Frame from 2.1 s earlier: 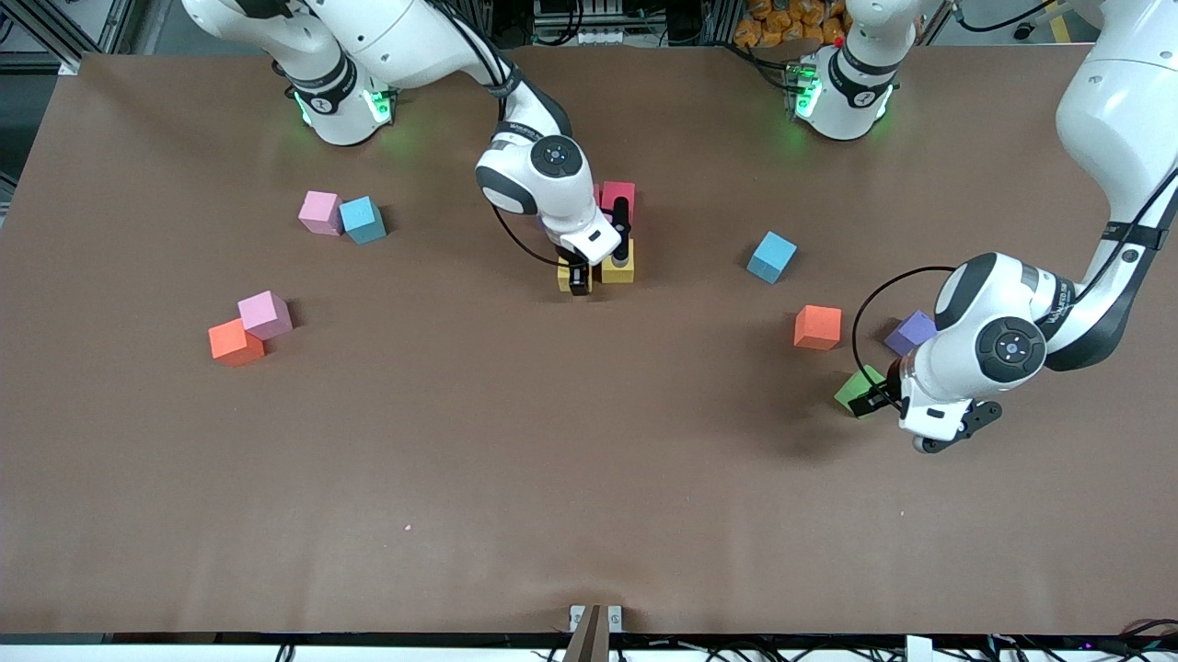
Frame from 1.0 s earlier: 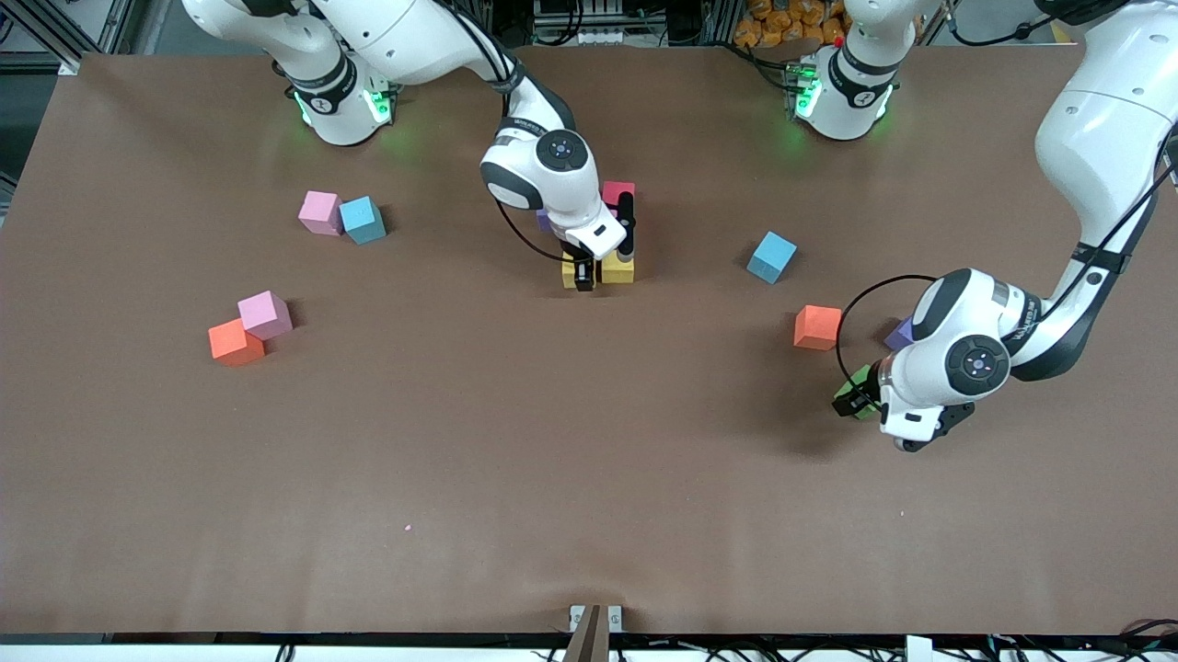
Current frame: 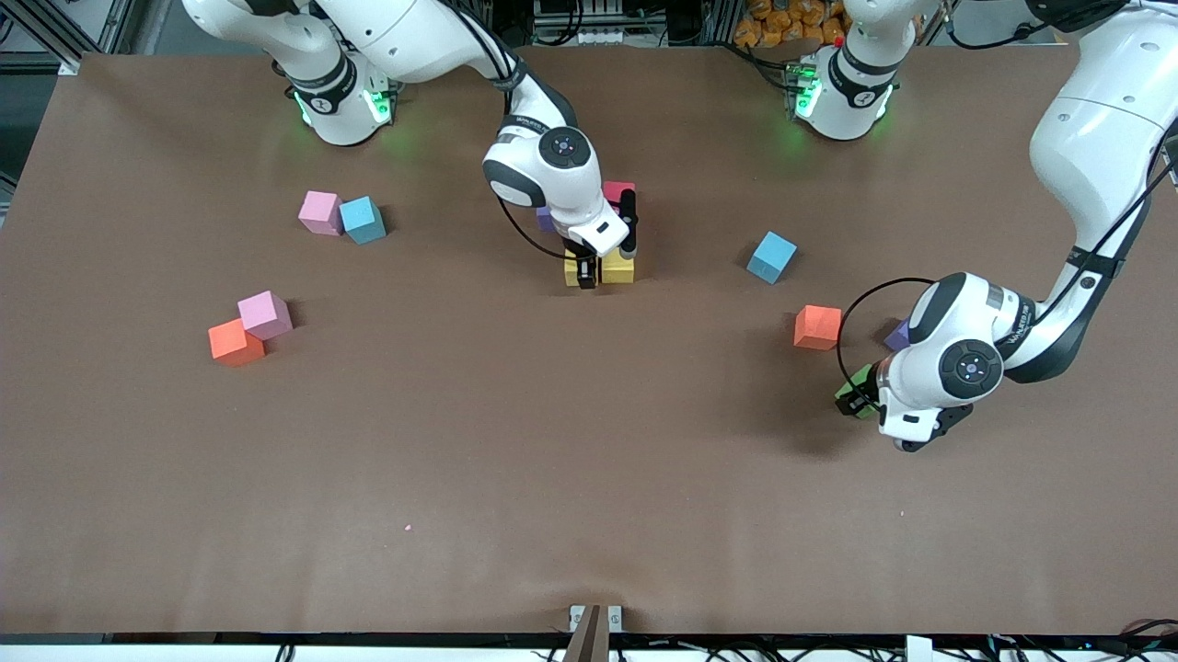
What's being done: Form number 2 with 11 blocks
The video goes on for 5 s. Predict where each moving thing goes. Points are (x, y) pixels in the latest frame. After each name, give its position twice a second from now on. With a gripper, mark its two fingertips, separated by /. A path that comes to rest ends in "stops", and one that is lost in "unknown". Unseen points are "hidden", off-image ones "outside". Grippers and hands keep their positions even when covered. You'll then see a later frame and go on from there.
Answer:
green cube: (860, 390) (859, 394) (845, 400) (788, 385) (725, 368) (665, 348) (621, 316) (577, 285) (536, 256) stops
robot's left gripper: (847, 400)/(881, 376) (848, 399)/(875, 379) (829, 403)/(853, 382) (802, 403)/(823, 380) (745, 390)/(762, 364) (643, 352)/(655, 321) (566, 299)/(574, 269) (538, 279)/(540, 249) (527, 268)/(528, 238) stops
robot's right gripper: (590, 284)/(590, 261) (590, 287)/(590, 256) (590, 289)/(590, 250) (579, 274)/(580, 233) (470, 305)/(487, 260) (315, 351)/(348, 308) (213, 353)/(250, 314) (213, 358)/(235, 314) (218, 365)/(216, 320) (219, 363)/(213, 319) (231, 367)/(225, 325)

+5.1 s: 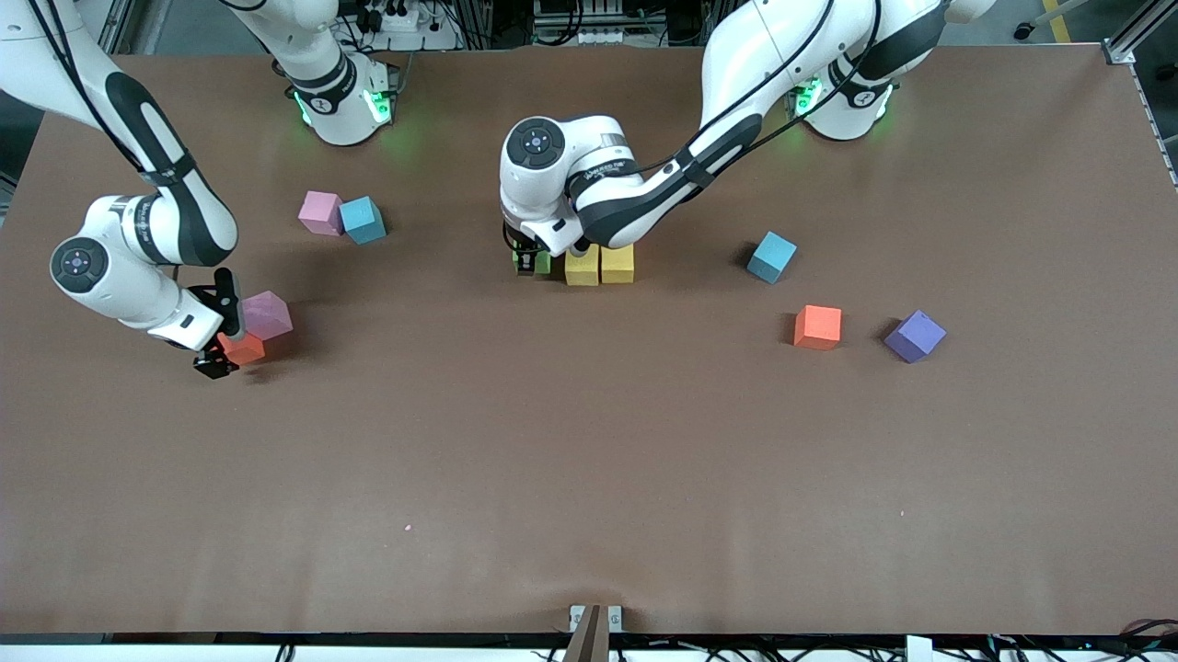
orange cube: (239, 342) (238, 346) (243, 352) (262, 362) (282, 373) (308, 373) (333, 370) (340, 366) (346, 363) (379, 349) (412, 335)
robot's left gripper: (525, 267)/(525, 238) (528, 273)/(528, 245) (530, 272)/(530, 244) (533, 271)/(533, 244) (535, 276)/(535, 249) (536, 278)/(536, 251) (540, 277)/(540, 251) (547, 278)/(548, 251) (548, 285)/(548, 244) (534, 278)/(535, 236) (542, 287)/(544, 243)
robot's right gripper: (231, 367)/(225, 324) (230, 364)/(226, 329) (221, 369)/(219, 342) (226, 382)/(225, 355) (260, 391)/(265, 363) (283, 389)/(292, 360) (313, 383)/(325, 356) (320, 377)/(332, 349) (323, 376)/(336, 348) (342, 366)/(358, 341) (380, 344)/(403, 323)

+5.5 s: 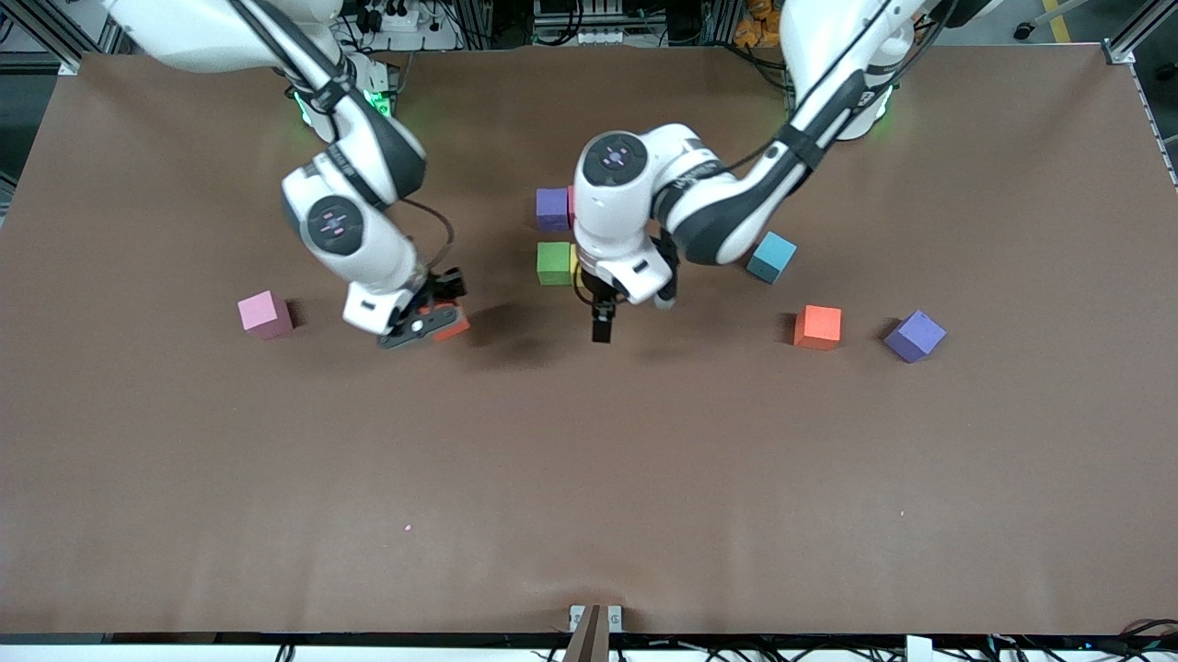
orange cube: (445, 320) (527, 288) (555, 296) stops
robot's left gripper: (601, 336)/(604, 289) (679, 381)/(693, 330) (747, 400)/(770, 352) (798, 384)/(825, 338) (828, 354)/(867, 319) (819, 325)/(872, 319) (801, 318)/(852, 319) (802, 319)/(853, 323) (799, 322)/(848, 327) (800, 325)/(845, 331) (800, 328)/(833, 331)
robot's right gripper: (424, 315)/(451, 304) (514, 274)/(543, 272) (542, 289)/(570, 289) (540, 290)/(568, 291) (537, 286)/(564, 287) (541, 286)/(568, 287) (542, 286)/(568, 286) (536, 284)/(573, 286) (535, 286)/(581, 287) (473, 297)/(525, 296) (367, 300)/(419, 291)

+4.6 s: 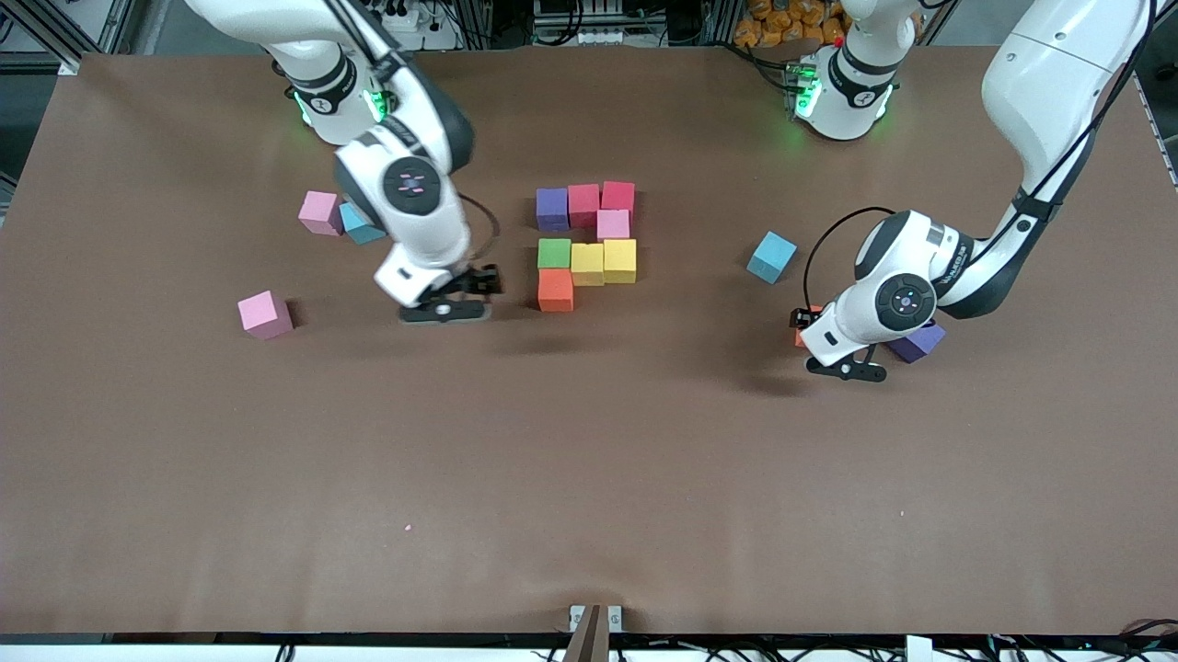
orange cube: (817, 327) (809, 330) (768, 347) (702, 362) (640, 369) (600, 373) hidden hidden (566, 331) stops
pink cube: (265, 314) (265, 314) (265, 314) (265, 315) (265, 317) (267, 321) (271, 327) (274, 325) (280, 325) (288, 327) (290, 327)
robot's left gripper: (801, 326)/(842, 331) (795, 329)/(828, 332) (751, 344)/(785, 343) (687, 364)/(718, 356) (624, 368)/(655, 360) (569, 364)/(601, 360) (556, 342)/(587, 341) (550, 328)/(581, 329) (552, 324)/(582, 326) stops
robot's right gripper: (434, 302)/(486, 299) (340, 307)/(392, 294) (273, 320)/(322, 300) (227, 326)/(273, 302) (240, 326)/(282, 304) (250, 325)/(276, 311) (253, 335)/(280, 317) (253, 328)/(281, 310) (265, 329)/(294, 312) stops

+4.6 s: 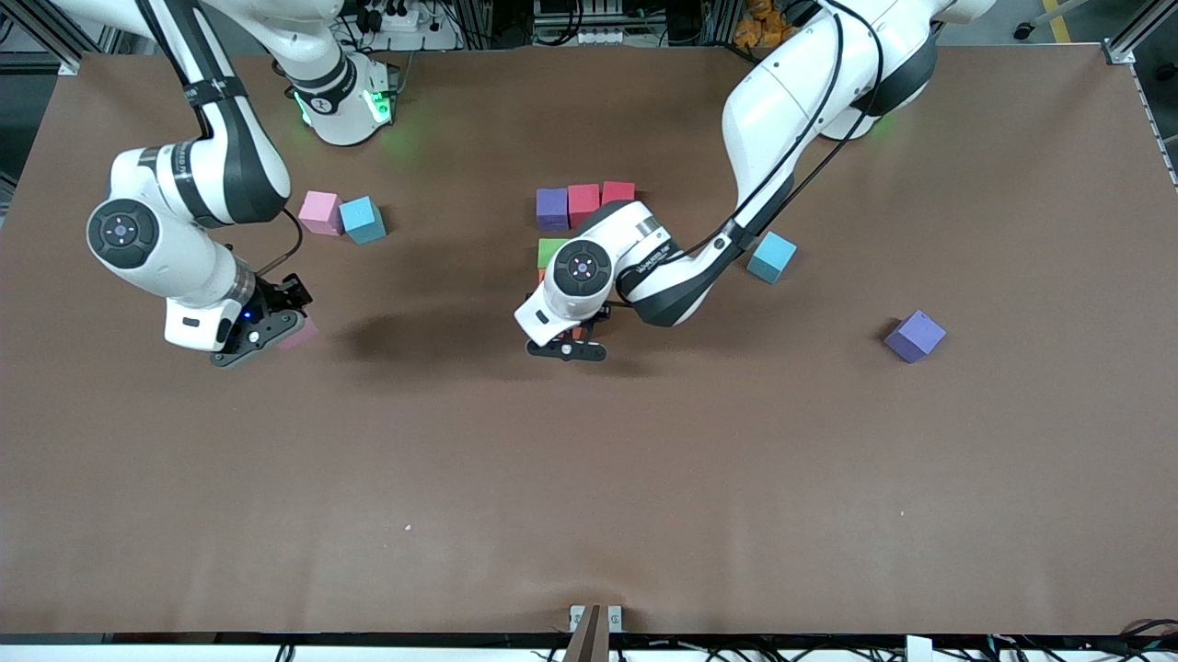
pink cube: (291, 327) (289, 327) (289, 327) (293, 327) (300, 327) (312, 326) (324, 325) (333, 324) (333, 324) (338, 323) (385, 314)
robot's left gripper: (549, 315)/(579, 317) (547, 316)/(577, 319) (546, 317)/(576, 320) (547, 318)/(576, 320) (545, 321)/(574, 323) (545, 322)/(575, 324) (546, 322)/(575, 324) (545, 323)/(574, 325) (541, 322)/(576, 324) (533, 319)/(580, 321) (522, 321)/(572, 319)
robot's right gripper: (271, 331)/(300, 314) (270, 332)/(300, 315) (270, 332)/(300, 315) (271, 331)/(301, 315) (277, 332)/(306, 315) (283, 331)/(313, 314) (312, 328)/(342, 312) (314, 328)/(343, 312) (314, 328)/(343, 312) (315, 328)/(345, 313) (339, 329)/(368, 313)

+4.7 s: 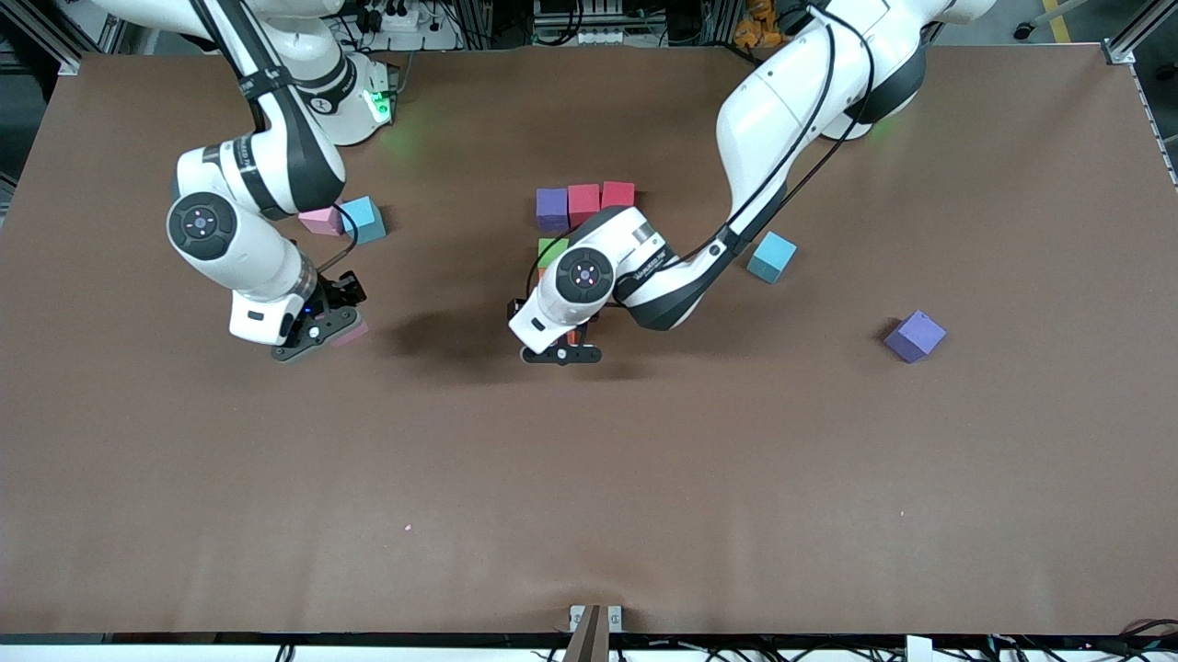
pink cube: (342, 322) (424, 307) (516, 290) (575, 289) (592, 306) (599, 315) (596, 318) stops
robot's left gripper: (524, 317)/(572, 318) (549, 332)/(601, 327) (654, 348)/(707, 330) (775, 348)/(822, 319) (870, 359)/(909, 323) (893, 359)/(925, 322) (908, 357)/(937, 318) (907, 354)/(935, 316) (903, 353)/(931, 316) (902, 349)/(922, 322) (895, 348)/(912, 327)
robot's right gripper: (322, 328)/(352, 312) (383, 323)/(413, 307) (504, 301)/(528, 281) (567, 294)/(579, 267) (588, 320)/(587, 292) (603, 324)/(599, 298) (598, 328)/(594, 302) (593, 330)/(590, 304) stops

